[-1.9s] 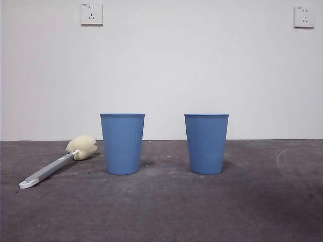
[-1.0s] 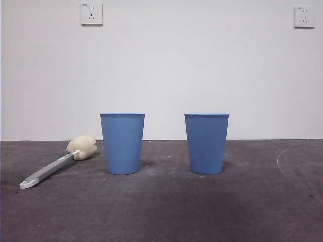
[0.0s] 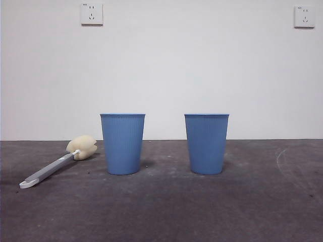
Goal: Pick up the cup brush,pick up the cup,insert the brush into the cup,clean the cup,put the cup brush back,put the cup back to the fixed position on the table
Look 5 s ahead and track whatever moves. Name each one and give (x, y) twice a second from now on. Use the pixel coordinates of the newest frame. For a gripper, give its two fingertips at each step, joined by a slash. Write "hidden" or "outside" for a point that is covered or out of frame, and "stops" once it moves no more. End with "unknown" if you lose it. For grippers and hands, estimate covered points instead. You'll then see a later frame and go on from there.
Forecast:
sponge cup brush with grey handle: (62, 160) (62, 160) (62, 160) (62, 160) (65, 156) (44, 99) (33, 71) (27, 59) (29, 59) (30, 60) (31, 61)
left gripper: outside (38, 107)/(0, 109) (55, 160)/(11, 159) (58, 179)/(18, 177) (40, 175)/(30, 173) (9, 117)/(1, 115) outside outside outside outside outside
right gripper: outside outside outside outside outside outside (300, 47)/(312, 65) (226, 111)/(263, 125) (201, 146)/(240, 152) (187, 156)/(224, 159) (188, 161)/(217, 162)

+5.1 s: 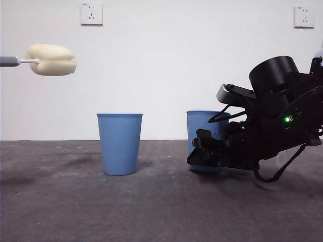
sponge cup brush with grey handle: (31, 61) (40, 67) (62, 81) (95, 98) (108, 140) (119, 129) (120, 127) (98, 125) (99, 123) (119, 133) (106, 132)
blue ribbed plastic cup: (207, 141) (213, 130) (232, 101) (267, 105) (260, 132) (227, 139) (211, 141) (211, 141) (205, 137) (203, 135) (200, 135)
left gripper: outside outside outside outside outside (8, 113)/(21, 107) (17, 120)/(31, 113) outside outside (14, 143)/(25, 135) outside
right gripper: (188, 161)/(216, 162) (200, 155)/(228, 152) (239, 137)/(266, 122) (307, 142)/(309, 128) (315, 159)/(298, 146) (276, 172)/(265, 158) (257, 177)/(250, 162) (256, 175)/(249, 162) (248, 173)/(242, 160) (244, 170)/(239, 157) (242, 171)/(237, 157)

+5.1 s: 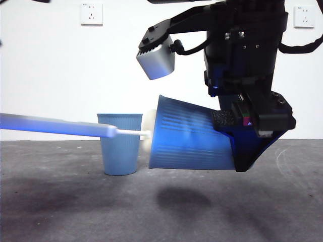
sponge cup brush with grey handle: (101, 131) (76, 103) (75, 3) (59, 49) (58, 113) (74, 149) (80, 159) (80, 162) stops
blue ribbed plastic cup: (199, 135) (198, 134) (178, 80) (212, 0) hidden hidden hidden hidden hidden (202, 83) (204, 121)
left gripper: outside outside outside (15, 59)/(6, 57) (41, 127)/(29, 128) (60, 164)/(49, 166) (70, 173)/(59, 175) (78, 170)/(45, 179) (52, 93)/(15, 108) outside outside
right gripper: (241, 171)/(237, 157) (238, 171)/(242, 158) (195, 125)/(215, 105) outside outside outside outside outside outside (186, 111)/(217, 109) (190, 147)/(219, 145)

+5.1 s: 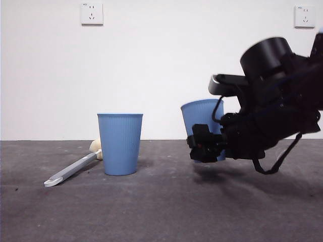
blue ribbed plastic cup: (205, 131) (200, 139) (203, 143) stops
right gripper: (191, 157)/(220, 155) (185, 163)/(215, 163) (180, 167)/(218, 167) (191, 166)/(236, 166) (252, 108)/(286, 114) (305, 33)/(322, 45) outside outside outside outside outside

